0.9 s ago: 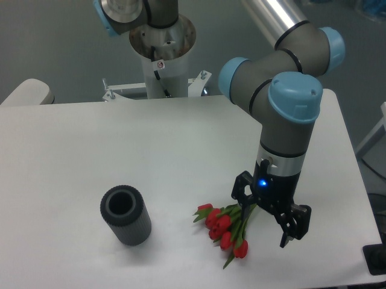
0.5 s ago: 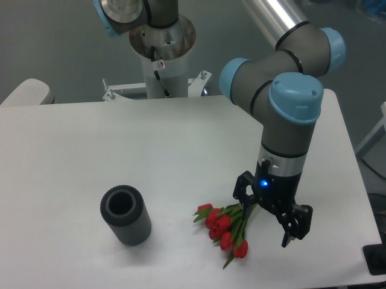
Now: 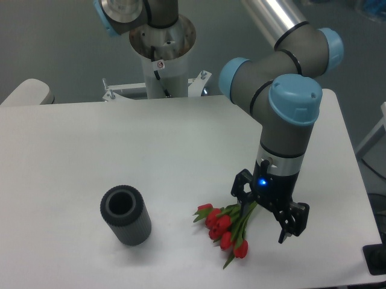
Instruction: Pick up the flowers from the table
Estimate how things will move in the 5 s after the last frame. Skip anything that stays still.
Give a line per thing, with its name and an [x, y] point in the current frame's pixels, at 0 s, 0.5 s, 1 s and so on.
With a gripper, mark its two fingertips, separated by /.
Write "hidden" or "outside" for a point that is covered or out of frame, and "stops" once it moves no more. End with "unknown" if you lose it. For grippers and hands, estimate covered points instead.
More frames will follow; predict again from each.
bouquet of red tulips: [237, 218] [237, 218] [237, 218] [237, 218] [237, 218] [237, 218] [237, 218] [236, 218] [236, 221] [236, 227] [223, 238]
gripper: [281, 239]/[245, 215] [282, 225]/[249, 203] [279, 223]/[249, 202] [267, 214]/[238, 196] [257, 211]/[230, 193] [251, 216]/[224, 198] [253, 220]/[226, 202] [251, 221]/[227, 204] [245, 219]/[235, 212] [250, 228]/[242, 222] [232, 242]/[222, 234]

